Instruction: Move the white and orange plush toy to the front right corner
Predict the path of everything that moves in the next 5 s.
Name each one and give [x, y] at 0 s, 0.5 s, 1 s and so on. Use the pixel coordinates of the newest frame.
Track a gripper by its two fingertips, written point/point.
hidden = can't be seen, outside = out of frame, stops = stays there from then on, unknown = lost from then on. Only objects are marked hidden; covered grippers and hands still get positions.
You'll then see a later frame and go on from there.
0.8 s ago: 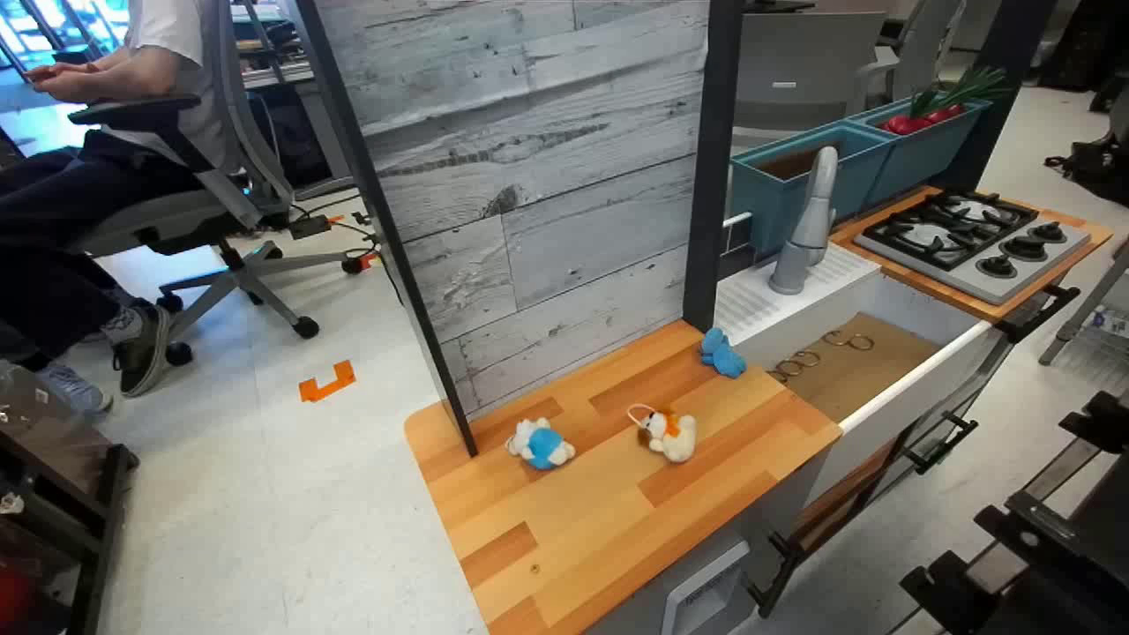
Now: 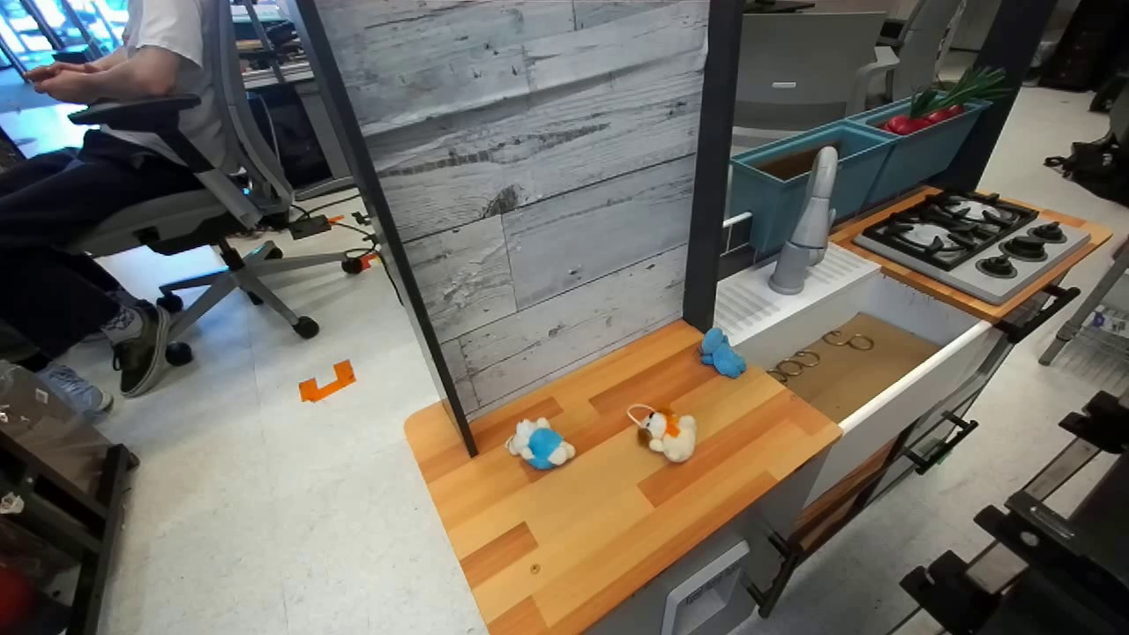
white and orange plush toy: [667, 434] [667, 434] [667, 434] [667, 434] [667, 434] [667, 434] [669, 434] [674, 432] [670, 427] [670, 421] [723, 446]
gripper: outside [1041, 10]/[925, 62] [860, 157]/[778, 206] [748, 277]/[681, 325] [713, 363]/[652, 407] [706, 386]/[647, 430] [711, 404]/[654, 447] [699, 426]/[654, 461] [673, 433]/[659, 445] [661, 420]/[651, 429] [726, 461]/[716, 472]

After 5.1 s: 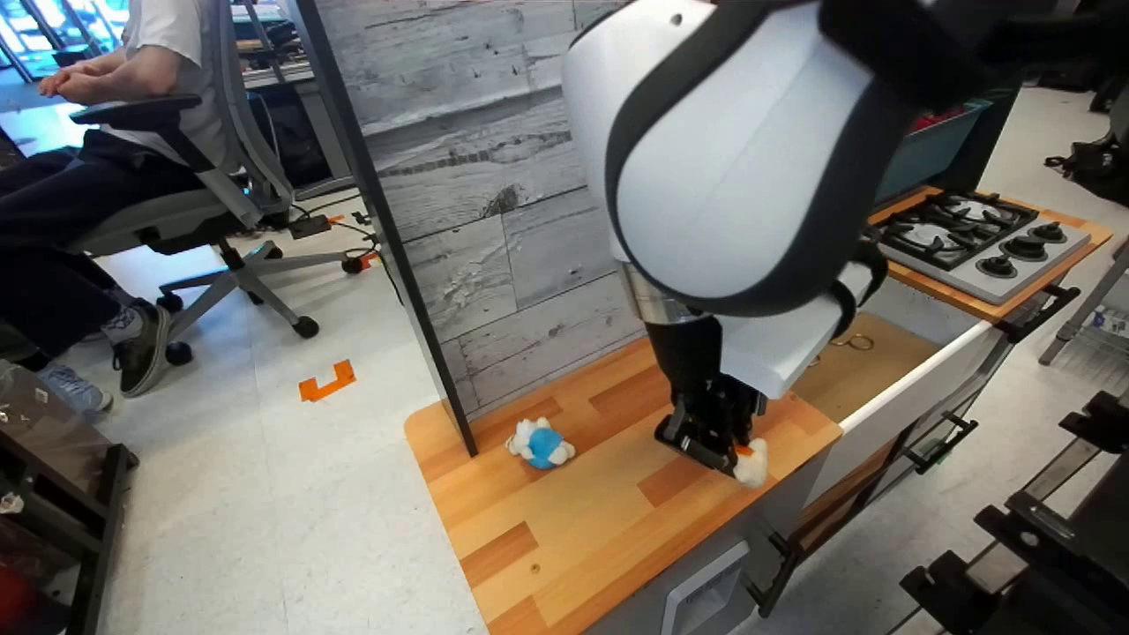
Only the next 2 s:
white and orange plush toy: [743, 457] [772, 447] [792, 423] [803, 422] [806, 427]
gripper: [740, 464]/[731, 476] [771, 453]/[761, 465] [795, 426]/[784, 436] [811, 424]/[798, 437] [814, 391]/[768, 433]

